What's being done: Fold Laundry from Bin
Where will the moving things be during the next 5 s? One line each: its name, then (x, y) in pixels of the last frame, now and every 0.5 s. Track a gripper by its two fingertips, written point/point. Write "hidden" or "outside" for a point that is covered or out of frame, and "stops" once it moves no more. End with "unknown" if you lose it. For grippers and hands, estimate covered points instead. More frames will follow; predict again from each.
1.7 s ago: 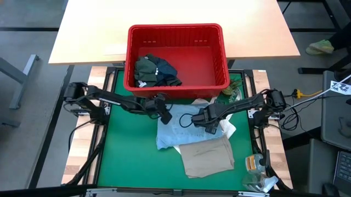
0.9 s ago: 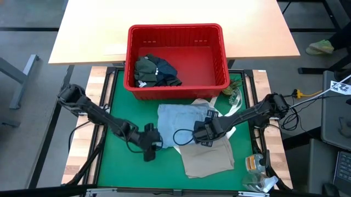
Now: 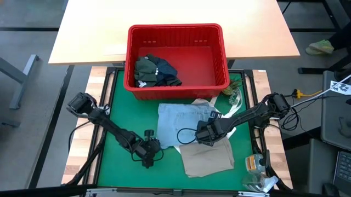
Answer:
robot's left gripper: (157, 147)/(156, 152) (159, 150)/(159, 155) (168, 153)/(167, 158) (165, 149)/(164, 154) (158, 150)/(157, 156) (160, 135)/(160, 141) (163, 111)/(165, 116) (161, 106)/(164, 110) (164, 105)/(166, 109) (167, 106)/(169, 110) (167, 106)/(168, 110)
robot's right gripper: (209, 129)/(211, 123) (207, 130)/(209, 124) (205, 130)/(207, 124) (207, 130)/(209, 124) (210, 129)/(211, 123) (203, 125)/(204, 119) (205, 111)/(207, 105) (210, 109)/(212, 104) (212, 107)/(214, 101) (213, 134)/(214, 128) (209, 143)/(211, 136)

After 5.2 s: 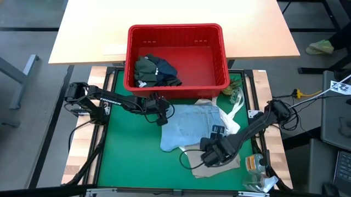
folded light blue jeans: (193, 126) (193, 126) (192, 126) (190, 125) (187, 125) (185, 125) (186, 124) (187, 124) (189, 123) (191, 121) (196, 120)
folded beige garment: (212, 155) (212, 155) (212, 154) (208, 155) (205, 156) (202, 156) stops
white printed tote bag: (208, 127) (208, 127) (208, 126) (205, 127) (203, 128) stops
robot's left gripper: (167, 106)/(168, 110) (167, 106)/(168, 110) (167, 106)/(168, 110) (170, 108)/(170, 113) (166, 134)/(166, 139) (162, 141)/(162, 150) (163, 137)/(162, 146) (163, 137)/(163, 141) (164, 137)/(164, 138) (167, 130)/(167, 132) (173, 124)/(173, 126)
robot's right gripper: (211, 144)/(212, 138) (213, 140)/(214, 134) (212, 140)/(213, 134) (208, 138)/(209, 137) (204, 141)/(205, 140) (204, 144)/(204, 143) (204, 145)/(204, 143) (204, 146)/(204, 144) (205, 145)/(205, 144) (207, 141)/(207, 140) (211, 137)/(212, 136)

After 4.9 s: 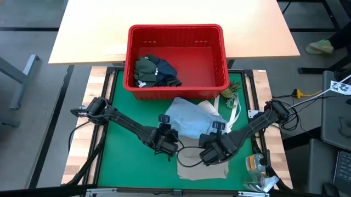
folded light blue jeans: (194, 119) (202, 125) (210, 130) (215, 136) (215, 143) (216, 146) (212, 149) (207, 149) (202, 149) (198, 150) (196, 151)
folded beige garment: (202, 156) (202, 156) (202, 156) (201, 156) (198, 158) (198, 158) (198, 157) (197, 154) (195, 152) stops
robot's left gripper: (171, 125)/(171, 127) (189, 122)/(189, 123) (198, 122)/(198, 124) (204, 127)/(203, 129) (205, 127)/(205, 129) (208, 129)/(208, 131) (203, 130)/(202, 132) (190, 128)/(189, 131) (190, 120)/(187, 125) (182, 118)/(180, 123) (174, 130)/(171, 136)
robot's right gripper: (209, 138)/(210, 137) (218, 144)/(218, 144) (225, 154)/(225, 153) (216, 169)/(216, 169) (212, 171)/(213, 170) (214, 173)/(214, 172) (201, 172)/(202, 171) (189, 171)/(190, 170) (183, 165)/(183, 164) (180, 164)/(181, 163) (176, 166)/(181, 161)

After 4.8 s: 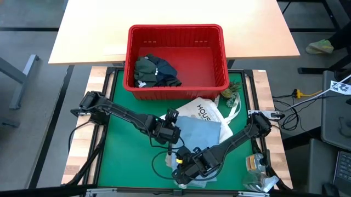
folded light blue jeans: (196, 151) (195, 151) (195, 151) (198, 149) (203, 147) stops
folded beige garment: (193, 150) (193, 150) (193, 150) (196, 148) (201, 145) stops
robot's left gripper: (176, 120)/(174, 126) (176, 143)/(173, 149) (179, 152)/(177, 159) (179, 148)/(178, 154) (185, 146)/(184, 153) (190, 120)/(191, 127) (188, 117)/(189, 123) (187, 116)/(188, 122) (190, 118)/(191, 124) (189, 144)/(188, 151) (186, 155)/(186, 162)
robot's right gripper: (178, 165)/(181, 162) (184, 162)/(189, 156) (200, 153)/(204, 147) (209, 149)/(213, 144) (214, 145)/(218, 140) (213, 128)/(218, 123) (211, 128)/(216, 123) (212, 131)/(217, 127) (209, 133)/(213, 128) (203, 152)/(206, 146) (205, 163)/(207, 157)

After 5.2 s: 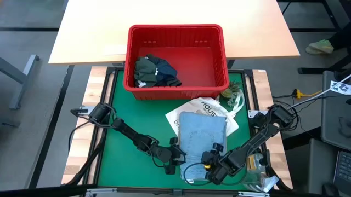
robot's left gripper: (185, 155)/(185, 162) (187, 152)/(186, 159) (184, 137)/(184, 145) (173, 117)/(174, 125) (171, 102)/(173, 110) (170, 81)/(173, 88) (155, 56)/(160, 61) (148, 58)/(152, 62) (149, 64)/(153, 68) (150, 66)/(152, 68) (152, 64)/(152, 65)
robot's right gripper: (206, 165)/(208, 158) (206, 163)/(206, 156) (198, 154)/(198, 146) (193, 146)/(194, 139) (189, 140)/(191, 133) (188, 138)/(190, 131) stops

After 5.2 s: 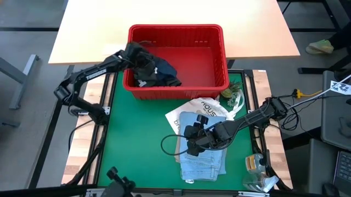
robot's left gripper: (150, 61)/(150, 61) (151, 52)/(151, 52) (151, 43)/(151, 43) (153, 51)/(153, 51) (143, 53)/(146, 56) (146, 65)/(149, 69) (141, 67)/(144, 70) (143, 66)/(145, 68) (146, 68)/(146, 68) (154, 64)/(154, 64) (158, 58)/(158, 58)
robot's right gripper: (187, 135)/(189, 129) (185, 130)/(188, 123) (180, 97)/(185, 90) (171, 93)/(174, 87) (165, 95)/(169, 89) (163, 97)/(167, 91) (163, 97)/(167, 91) (163, 97)/(167, 91) (164, 97)/(167, 91) (163, 97)/(167, 91) (166, 83)/(171, 78)

